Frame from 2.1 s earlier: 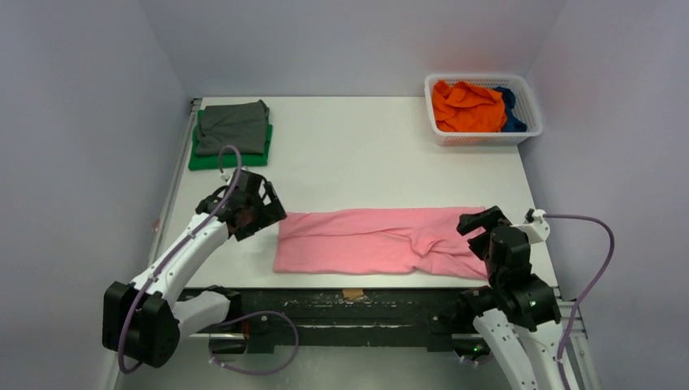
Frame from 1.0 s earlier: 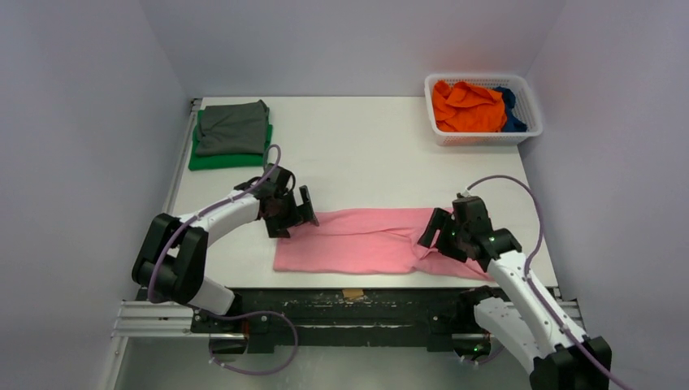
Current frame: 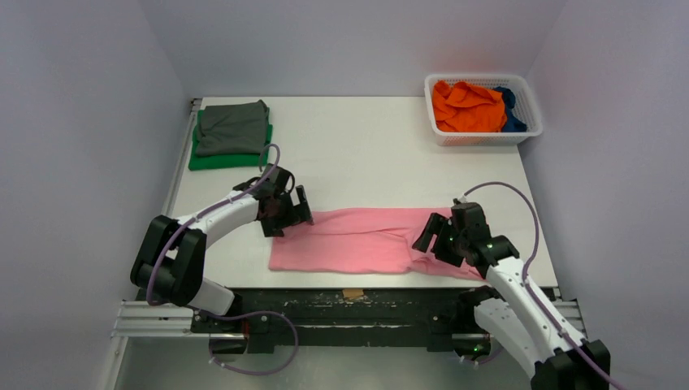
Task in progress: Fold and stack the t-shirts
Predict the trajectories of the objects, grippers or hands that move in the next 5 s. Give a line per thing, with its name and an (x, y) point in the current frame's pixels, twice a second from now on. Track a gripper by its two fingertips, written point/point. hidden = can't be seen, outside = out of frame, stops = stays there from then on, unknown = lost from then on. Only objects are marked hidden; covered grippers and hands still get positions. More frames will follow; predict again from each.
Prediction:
pink t-shirt: (378, 241) (376, 241) (364, 222) (343, 187) (343, 181) (343, 181) (343, 181) (344, 185) (344, 189) (342, 185) (341, 180)
robot's left gripper: (284, 233)/(311, 223) (282, 234)/(309, 224) (280, 244)/(306, 231) (316, 251)/(341, 239) (348, 257)/(375, 250) (301, 252)/(331, 247) (305, 262)/(325, 258) (323, 256)/(324, 255) (317, 281)/(317, 281) (313, 272)/(313, 272) (315, 227)/(315, 227)
robot's right gripper: (414, 246)/(433, 254) (417, 239)/(438, 250) (395, 193)/(415, 202) (350, 131)/(366, 134) (331, 119)/(346, 123) (358, 105)/(381, 110) (375, 241)/(394, 244) (365, 253)/(375, 254) (372, 279)/(372, 279) (366, 273)/(366, 273) (364, 226)/(364, 226)

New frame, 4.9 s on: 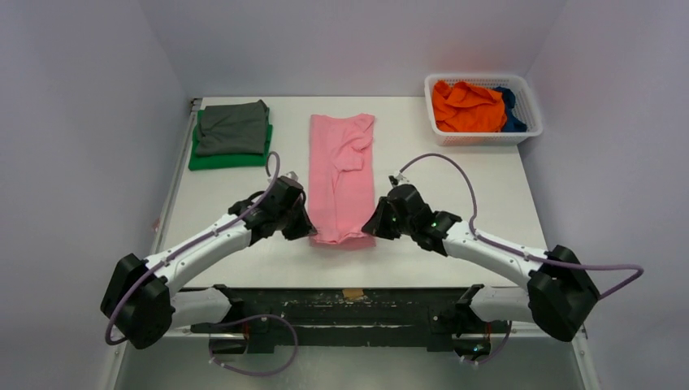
pink t-shirt: (341, 181) (342, 174) (342, 169) (342, 168) (342, 168) (342, 168) (342, 168) (342, 168) (342, 169) (342, 177) (339, 209)
robot's left gripper: (315, 231)/(315, 231) (314, 198)/(314, 198) (314, 182)/(314, 182) (299, 178)/(324, 167) (281, 216)/(307, 205) (278, 227)/(304, 216) (294, 227)/(312, 219) (315, 219)/(315, 219) (314, 220)/(314, 220) (309, 228)/(309, 228) (299, 264)/(299, 264)
robot's right gripper: (364, 229)/(364, 229) (364, 198)/(364, 198) (365, 184)/(365, 184) (357, 165)/(376, 171) (332, 195)/(351, 194) (323, 168)/(342, 168) (355, 166)/(375, 170) (373, 213)/(384, 216) (368, 215)/(374, 216) (373, 225)/(373, 225) (375, 261)/(375, 261)

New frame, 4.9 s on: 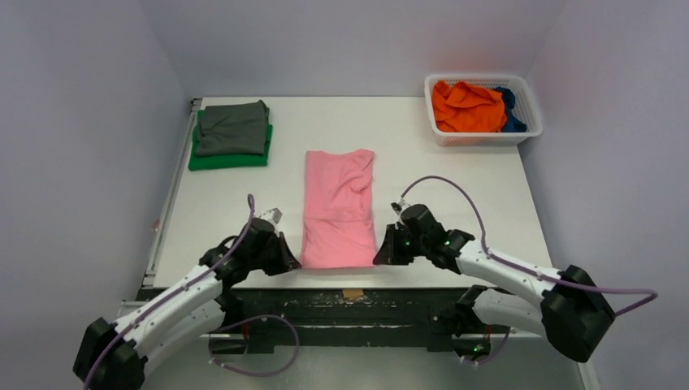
pink t-shirt: (339, 210) (340, 199) (342, 193) (342, 187) (343, 184) (343, 184) (338, 181) (313, 164) (269, 139) (256, 130) (243, 121)
robot's left gripper: (300, 264)/(300, 264) (296, 239)/(296, 239) (302, 183)/(302, 183) (305, 159)/(305, 159) (296, 158)/(320, 147) (303, 180)/(325, 171) (324, 183)/(324, 183) (294, 143)/(294, 143) (254, 107)/(254, 107) (251, 93)/(251, 93) (222, 110)/(222, 110)
robot's right gripper: (375, 260)/(375, 260) (375, 235)/(375, 235) (384, 182)/(384, 182) (379, 158)/(379, 158) (369, 140)/(386, 148) (378, 168)/(397, 174) (393, 172)/(415, 175) (399, 175)/(423, 177) (407, 173)/(432, 177) stops

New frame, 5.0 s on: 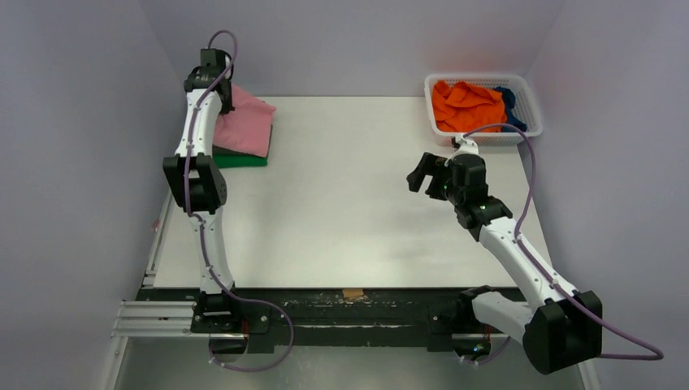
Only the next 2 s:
robot's left gripper: (220, 112)/(220, 112) (208, 113)/(208, 113) (190, 118)/(219, 114) (236, 137)/(265, 129) (262, 205)/(290, 202)
robot's right gripper: (409, 176)/(435, 182) (411, 178)/(437, 184) (414, 180)/(440, 187) (419, 184)/(446, 192) (428, 208)/(454, 217)

